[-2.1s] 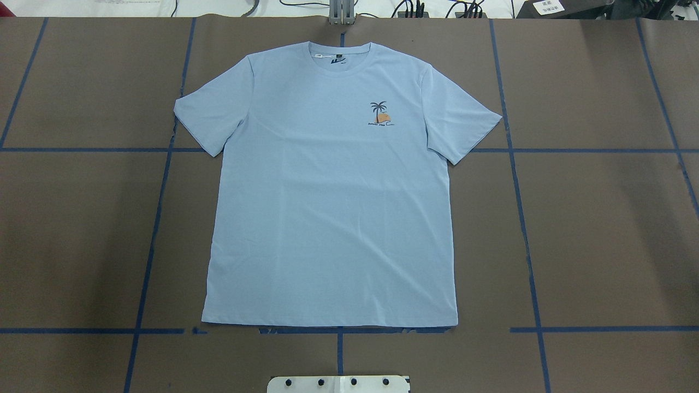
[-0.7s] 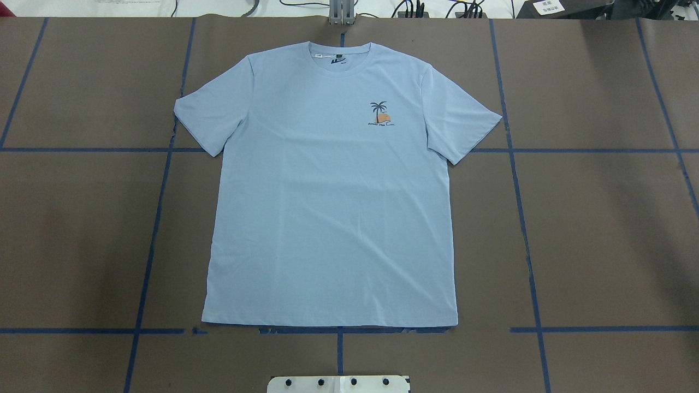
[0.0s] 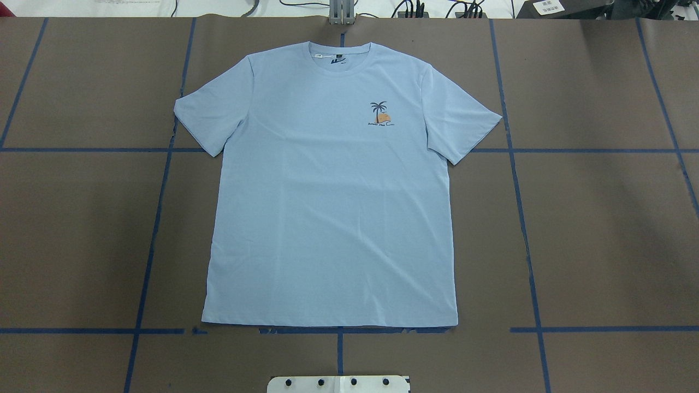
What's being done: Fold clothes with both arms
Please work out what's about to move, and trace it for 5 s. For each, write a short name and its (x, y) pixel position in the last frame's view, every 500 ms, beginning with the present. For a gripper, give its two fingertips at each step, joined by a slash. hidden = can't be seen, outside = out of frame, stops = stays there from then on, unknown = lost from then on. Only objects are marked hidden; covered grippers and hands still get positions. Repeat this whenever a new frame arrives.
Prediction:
robot's right gripper: outside (639, 53)/(681, 45) (531, 70)/(566, 69) (500, 101)/(520, 101) (491, 109)/(510, 109) (487, 116)/(506, 115) (489, 118)/(503, 117) (491, 114)/(491, 114) (451, 98)/(451, 98) (393, 106)/(393, 106) (381, 110)/(387, 111)

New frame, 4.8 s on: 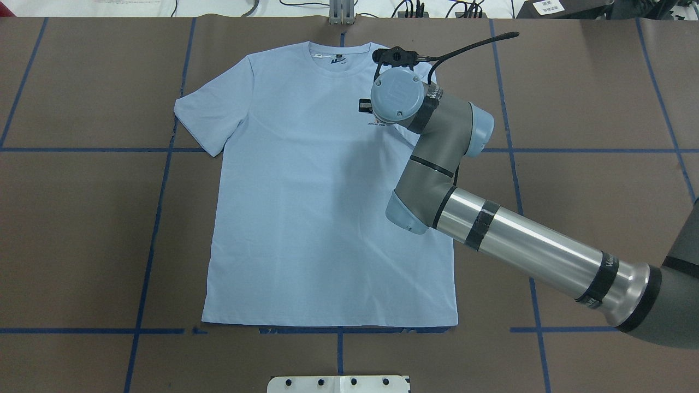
robot's left gripper: outside outside outside (77, 40)/(113, 54) (145, 75)/(171, 78) (167, 94)/(188, 96) (172, 102)/(191, 104) (172, 105)/(189, 107) (185, 108)/(185, 108) (200, 100)/(201, 100) (250, 103)/(251, 103)
robot's right gripper: (386, 111)/(386, 111) (367, 95)/(389, 97) (393, 41)/(434, 43) (493, 9)/(534, 6) (564, 14)/(604, 9) (573, 19)/(612, 14) (574, 22)/(613, 17) stops

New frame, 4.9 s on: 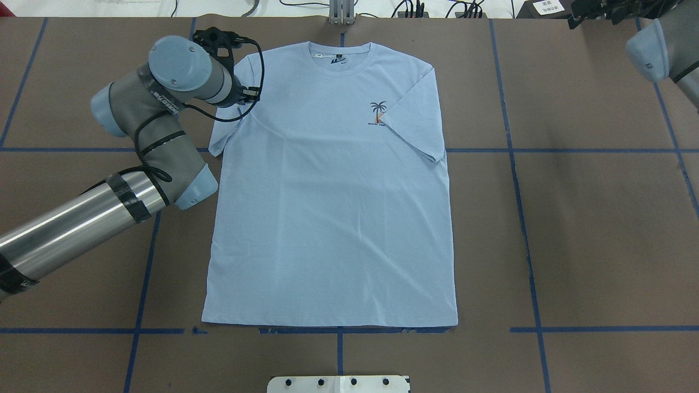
robot's left gripper: (244, 101)/(245, 101) (269, 113)/(270, 113) (278, 110)/(278, 110) (273, 109)/(290, 109) (271, 107)/(309, 109) (264, 112)/(302, 112) (232, 149)/(271, 151) (212, 230)/(252, 228) (200, 289)/(231, 286) (197, 313)/(227, 310) (205, 325)/(230, 322)
robot's right gripper: (570, 25)/(610, 21) (568, 27)/(608, 22) (566, 29)/(605, 24) (560, 32)/(599, 28) (546, 54)/(585, 52) (530, 73)/(571, 75) (494, 152)/(537, 163) (448, 242)/(486, 261) (438, 264)/(476, 283) stops

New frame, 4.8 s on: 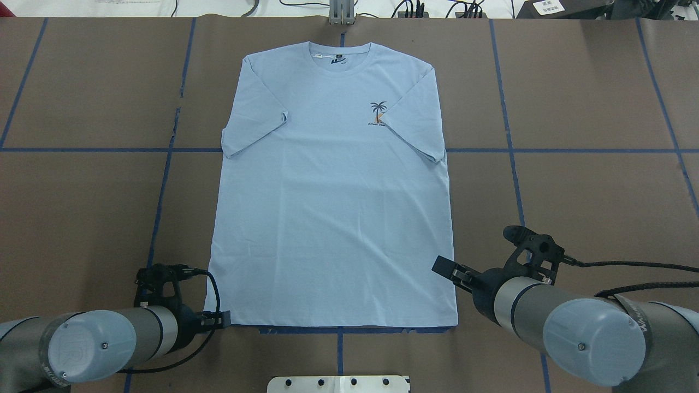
light blue T-shirt: (335, 189) (335, 189) (335, 189) (336, 189) (336, 189) (336, 189) (336, 189) (337, 189) (339, 191) (343, 208) (347, 236)
robot's left gripper: (201, 322)/(228, 319) (212, 325)/(228, 323) (223, 324)/(223, 324) (230, 322)/(230, 322) (237, 321)/(237, 321) (237, 320)/(237, 320) (237, 320)/(238, 320) (238, 320)/(238, 320) (241, 319)/(242, 319) (227, 326)/(227, 326) (197, 336)/(197, 336)
robot's right gripper: (440, 265)/(479, 285) (441, 264)/(480, 284) (440, 267)/(476, 285) (446, 293)/(471, 308) (445, 310)/(471, 324) (442, 316)/(464, 328) (446, 314)/(461, 322) (453, 313)/(457, 315) (454, 311)/(454, 311) (475, 321)/(476, 322) (501, 323)/(502, 324)

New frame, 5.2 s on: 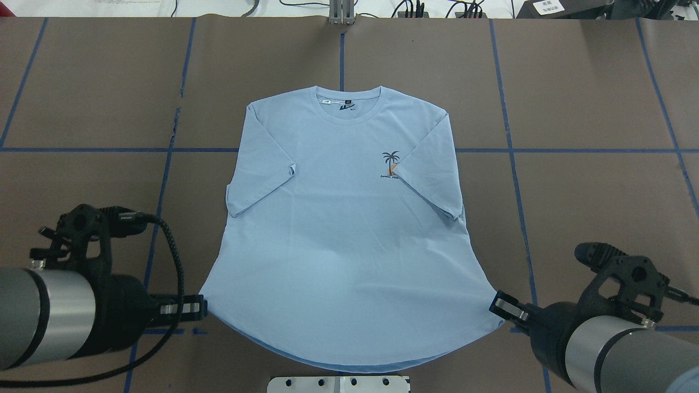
light blue T-shirt: (347, 234) (345, 198) (345, 173) (346, 168) stops
robot's left gripper: (203, 305)/(203, 305) (215, 194)/(215, 194) (218, 127)/(218, 127) (241, 107)/(242, 107) (245, 108)/(246, 108) (244, 111)/(245, 111) (231, 111)/(255, 114) (213, 155)/(250, 160) (220, 202)/(255, 205) (232, 220)/(252, 221) (230, 224)/(233, 224)
robot's right gripper: (505, 306)/(505, 306) (479, 221)/(479, 221) (476, 143)/(476, 143) (464, 109)/(465, 109) (453, 106)/(453, 106) (454, 109)/(455, 109) (448, 91)/(469, 98) (441, 82)/(479, 92) stops

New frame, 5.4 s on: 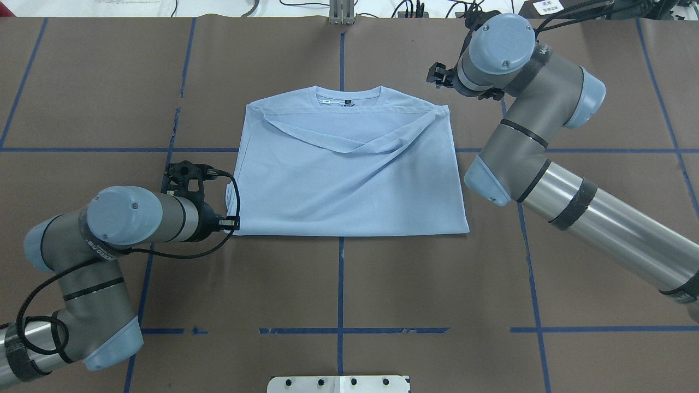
light blue T-shirt: (346, 166) (333, 161) (306, 144) (278, 122) stops
robot's left gripper: (230, 223)/(230, 223) (198, 165)/(198, 165) (181, 80)/(181, 80) (171, 45)/(173, 46) (156, 42)/(183, 49) (145, 43)/(182, 52) stops
robot's right gripper: (439, 85)/(478, 95) (439, 85)/(477, 96) (440, 84)/(479, 94) (436, 81)/(474, 92) (384, 89)/(420, 103) (350, 111)/(376, 121) (351, 130)/(377, 138) (358, 142)/(382, 148) (359, 146)/(380, 151) (365, 148)/(373, 150) (366, 147)/(367, 148)

